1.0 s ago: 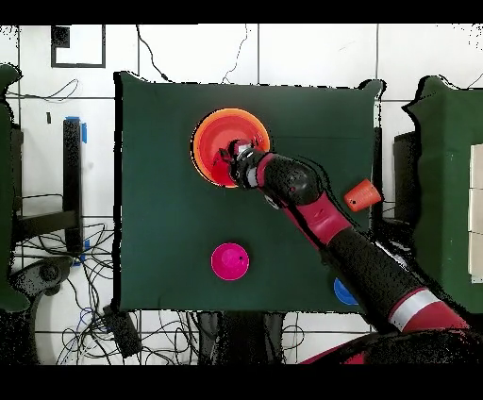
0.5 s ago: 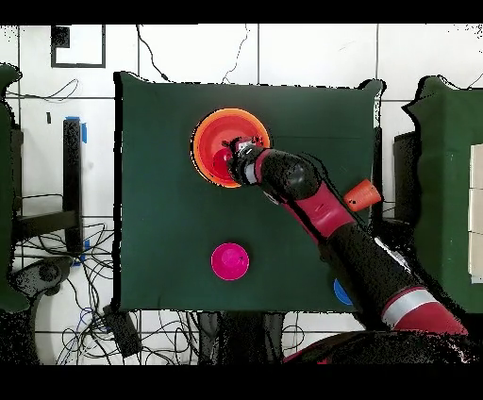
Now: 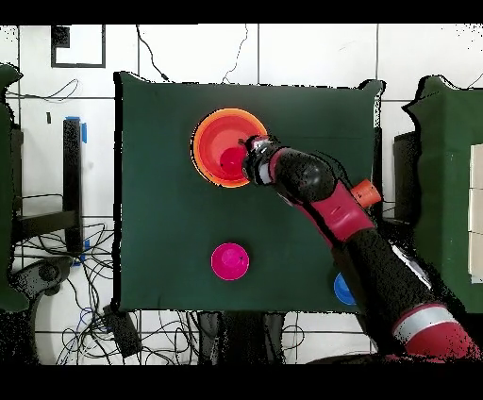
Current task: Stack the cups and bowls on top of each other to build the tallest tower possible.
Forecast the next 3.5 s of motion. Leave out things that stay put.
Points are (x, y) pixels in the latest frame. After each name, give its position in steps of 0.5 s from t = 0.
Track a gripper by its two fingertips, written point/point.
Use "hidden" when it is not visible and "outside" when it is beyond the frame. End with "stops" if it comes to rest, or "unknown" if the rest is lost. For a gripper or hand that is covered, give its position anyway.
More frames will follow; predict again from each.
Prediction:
gripper: (245, 142)/(248, 157) (265, 149)/(268, 165) (292, 151)/(296, 169) (309, 169)/(312, 187) (337, 209)/(338, 228) (382, 246)/(379, 265) (396, 261)/(392, 278) (377, 261)/(373, 277)

